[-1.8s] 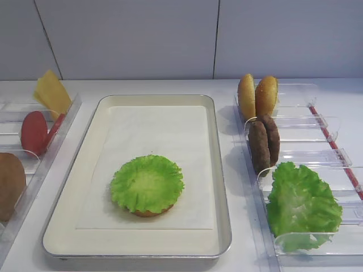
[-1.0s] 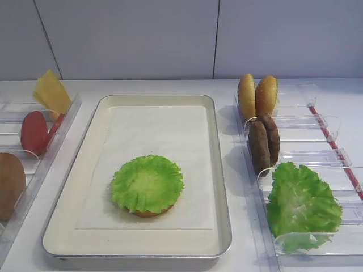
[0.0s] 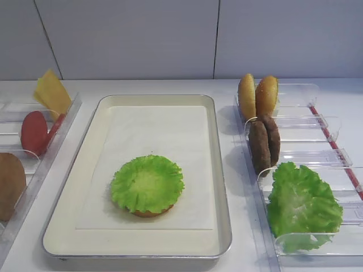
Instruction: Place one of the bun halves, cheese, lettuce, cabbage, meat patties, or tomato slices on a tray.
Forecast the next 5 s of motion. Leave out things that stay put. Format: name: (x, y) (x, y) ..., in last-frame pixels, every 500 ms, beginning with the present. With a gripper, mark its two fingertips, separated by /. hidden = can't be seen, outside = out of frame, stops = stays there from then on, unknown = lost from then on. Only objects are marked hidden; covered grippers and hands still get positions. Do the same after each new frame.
red tomato slice: (52, 133) (52, 133) (52, 133) (52, 133) (52, 133) (52, 133) (50, 133) (48, 133) (48, 106) (49, 104) (79, 112)
robot's left gripper: outside outside (21, 100)/(43, 109) (37, 115)/(57, 125) (51, 119)/(69, 127) (54, 122)/(66, 128) (58, 124)/(61, 125) (56, 124)/(57, 125) (51, 95)/(53, 95) (41, 76)/(43, 77) (75, 106)/(77, 106)

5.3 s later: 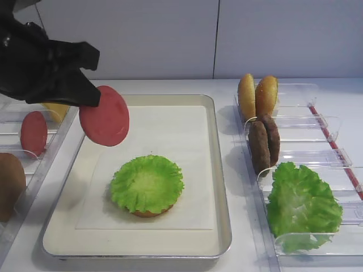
red tomato slice: (104, 116) (120, 137) (138, 159) (144, 165) (145, 166) (148, 174) (145, 178) (143, 181) (142, 184) stops
robot's left gripper: (97, 101)/(99, 100) (106, 124)/(107, 123) (125, 147)/(126, 146) (131, 154)/(131, 153) (131, 153)/(132, 152) (136, 162)/(137, 161) (132, 167)/(133, 166) (125, 174)/(139, 160) (121, 173)/(140, 158) (112, 149)/(133, 138) (73, 101)/(99, 97)

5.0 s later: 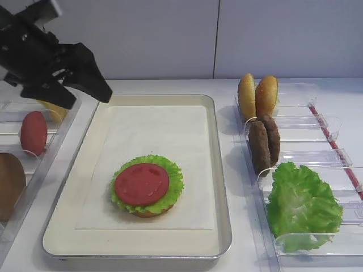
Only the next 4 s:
robot's left gripper: (79, 103)/(104, 98) (9, 78)/(36, 80) outside outside outside stops

